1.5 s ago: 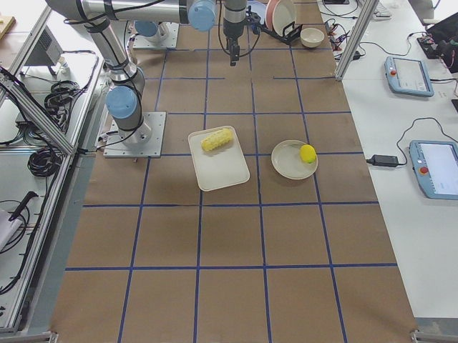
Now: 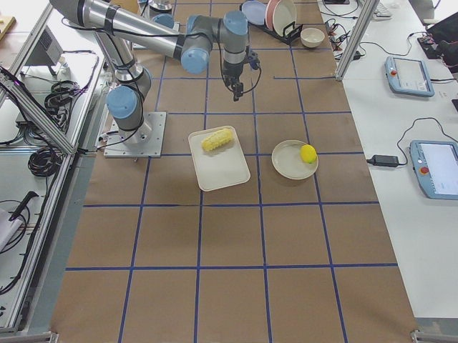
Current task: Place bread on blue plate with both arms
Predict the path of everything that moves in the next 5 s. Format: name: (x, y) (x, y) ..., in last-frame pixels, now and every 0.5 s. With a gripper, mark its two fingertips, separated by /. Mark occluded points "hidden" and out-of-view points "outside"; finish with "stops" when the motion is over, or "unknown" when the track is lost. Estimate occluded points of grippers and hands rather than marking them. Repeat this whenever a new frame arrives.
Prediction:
yellow bread loaf: (217, 139) (217, 139) (217, 140) (217, 141) (218, 138) (219, 126) (223, 95) (226, 73) (225, 69) (225, 67) (225, 65)
blue plate: (255, 12) (255, 12) (254, 12) (254, 12) (254, 10) (252, 9) (246, 14) (241, 25) (242, 43) (246, 58) (250, 74)
left gripper: (236, 101)/(235, 95) (232, 130)/(229, 125) (230, 139)/(226, 132) (227, 144)/(223, 137) (226, 140)/(224, 133) (227, 128)/(225, 122) (231, 97)/(230, 91) (233, 75)/(233, 69) (232, 71)/(232, 65) (232, 69)/(232, 63) (232, 67)/(232, 61)
right gripper: outside outside outside (258, 9)/(260, 6) outside outside outside (245, 16)/(247, 13) (245, 32)/(247, 29) (249, 44)/(251, 40) (253, 56)/(255, 52)

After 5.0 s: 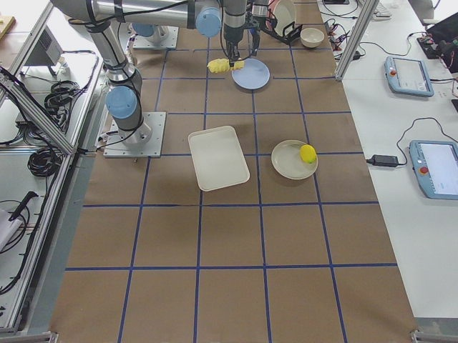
yellow bread loaf: (225, 65) (237, 62) (247, 66) (254, 71) (256, 73) stops
left gripper: (232, 67)/(232, 61) (243, 64)/(243, 58) (253, 68)/(253, 62) (261, 72)/(260, 66) (265, 72)/(263, 66) (266, 73)/(263, 67) (259, 74)/(257, 68) (244, 72)/(243, 65) (236, 71)/(236, 64) stops
right gripper: (253, 56)/(255, 52) (249, 43)/(252, 39) (245, 38)/(247, 34) (241, 34)/(244, 30) (240, 33)/(243, 29) stops

